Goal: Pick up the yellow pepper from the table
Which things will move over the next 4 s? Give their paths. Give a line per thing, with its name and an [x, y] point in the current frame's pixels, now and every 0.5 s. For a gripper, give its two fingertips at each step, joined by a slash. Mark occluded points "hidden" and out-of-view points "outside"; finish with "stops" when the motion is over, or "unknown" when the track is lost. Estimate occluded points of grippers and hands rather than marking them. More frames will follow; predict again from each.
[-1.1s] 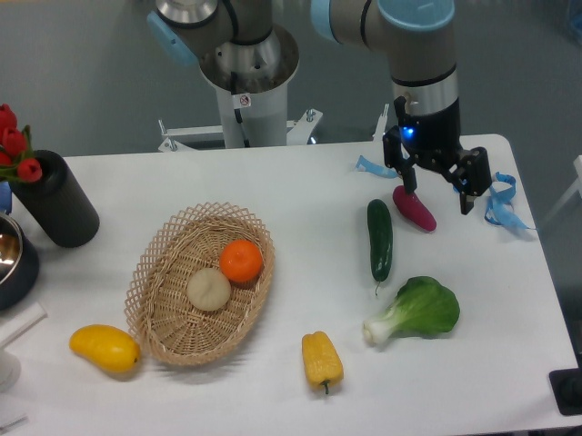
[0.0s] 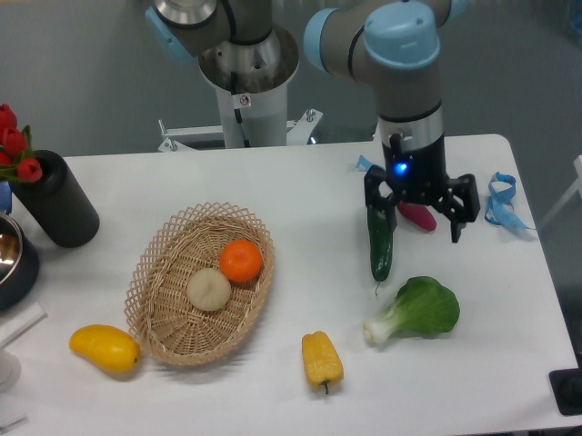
yellow pepper: [322, 361] [322, 361] [322, 361] [322, 361] [322, 361] [322, 361] [322, 361] [330, 361] [361, 351]
gripper: [457, 236]/[398, 228] [419, 280]/[358, 280] [386, 322]/[330, 328] [367, 353]/[314, 362] [353, 359]/[301, 366] [348, 361]/[297, 368] [345, 361]/[296, 367] [333, 366]/[311, 369] [360, 363]/[337, 363]

